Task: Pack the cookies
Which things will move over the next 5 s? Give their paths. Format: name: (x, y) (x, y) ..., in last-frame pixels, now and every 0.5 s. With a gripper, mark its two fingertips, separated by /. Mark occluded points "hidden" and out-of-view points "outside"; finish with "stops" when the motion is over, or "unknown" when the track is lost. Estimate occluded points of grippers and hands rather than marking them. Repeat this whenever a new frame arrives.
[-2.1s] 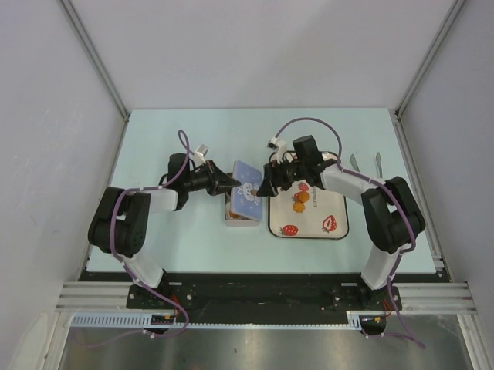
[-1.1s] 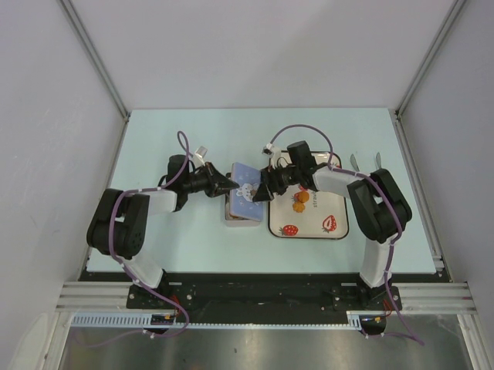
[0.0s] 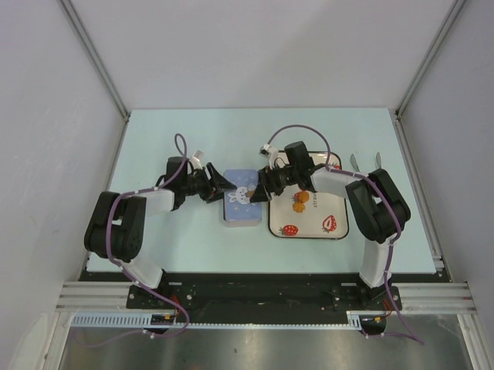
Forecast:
robot's left gripper: (228, 194)/(235, 187) (223, 193)/(231, 184) (220, 191)/(230, 182) (216, 190)/(227, 181) (212, 190)/(225, 181) (217, 190)/(229, 182) (221, 188)/(230, 181) stops
robot's right gripper: (250, 200)/(258, 193) (249, 202)/(257, 194) (246, 205)/(254, 197) (245, 205)/(253, 197) (245, 205)/(253, 197) (245, 204)/(253, 196) (245, 203)/(253, 195) (243, 202)/(252, 193) (244, 204)/(253, 195) (246, 195)/(256, 188) (243, 185)/(254, 178)

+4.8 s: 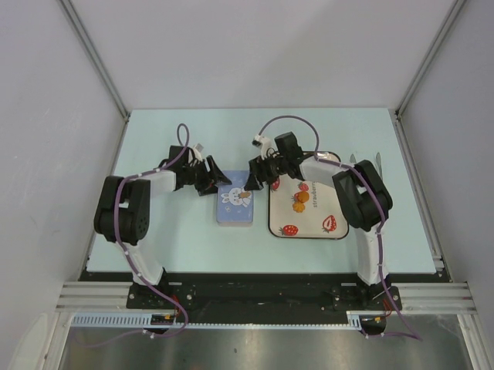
blue bunny tin lid: (235, 197) (237, 194) (240, 190) (242, 187) (244, 183) (245, 181) (245, 180) (243, 180) (236, 184) stops
rectangular cookie tin base: (235, 200) (237, 198) (240, 194) (242, 191) (244, 187) (245, 185) (245, 184) (243, 184) (236, 188) stops
robot's left gripper: (221, 190)/(231, 183) (223, 188)/(232, 181) (224, 185)/(232, 179) (225, 181)/(233, 176) (226, 178)/(232, 173) (226, 176)/(232, 171) (224, 176)/(231, 171) (222, 174)/(230, 170) (213, 167)/(223, 165) (212, 165)/(223, 164) (207, 163)/(217, 165)
robot's right gripper: (245, 189)/(256, 181) (244, 183)/(253, 177) (245, 177)/(253, 172) (244, 172)/(252, 167) (244, 168)/(251, 164) (243, 165)/(250, 161) (241, 165)/(249, 161) (241, 165)/(248, 160) (235, 169)/(242, 164) (232, 173)/(238, 167) (231, 174)/(239, 168)

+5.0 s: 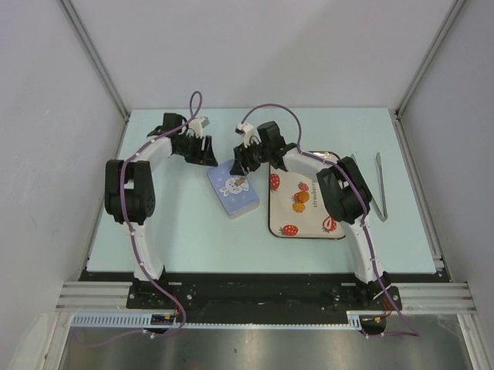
blue bunny tin lid: (233, 187) (233, 187) (233, 187) (233, 187) (234, 189) (237, 195) (240, 200) stops
rectangular cookie tin base: (233, 190) (233, 190) (233, 190) (233, 190) (234, 193) (237, 198) (240, 203) stops
robot's left gripper: (207, 163)/(217, 165) (211, 173)/(220, 175) (212, 173)/(218, 173) (213, 172)/(217, 172) (211, 179)/(218, 178) (211, 192)/(218, 189) (211, 198)/(217, 194) (204, 193)/(213, 191) (200, 199)/(211, 198) (212, 198)/(225, 198) (216, 192)/(229, 191)
robot's right gripper: (231, 175)/(239, 168) (232, 175)/(239, 169) (231, 175)/(239, 169) (231, 175)/(239, 169) (231, 179)/(239, 172) (232, 185)/(241, 178) (233, 186)/(242, 179) (239, 189)/(248, 181) (246, 196)/(254, 188) (251, 205)/(259, 196) (252, 213)/(260, 203)

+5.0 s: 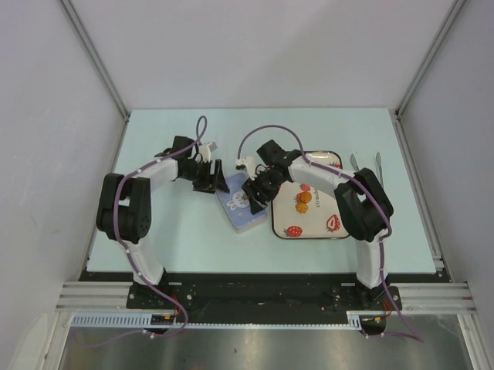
robot's left gripper: (216, 192)/(229, 191) (222, 181)/(236, 180) (215, 171)/(230, 171) (202, 189)/(218, 191) (207, 204)/(222, 205) (216, 199)/(231, 198) (222, 185)/(236, 185) (214, 170)/(231, 171) (190, 142)/(213, 145) (173, 122)/(200, 126) (162, 118)/(191, 121)
robot's right gripper: (252, 213)/(260, 203) (250, 214)/(257, 204) (249, 210)/(258, 199) (251, 211)/(261, 198) (252, 223)/(259, 209) (252, 229)/(258, 215) (253, 224)/(260, 209) (262, 199)/(275, 180) (314, 141)/(340, 130) (348, 128)/(378, 125) (353, 118)/(385, 117)

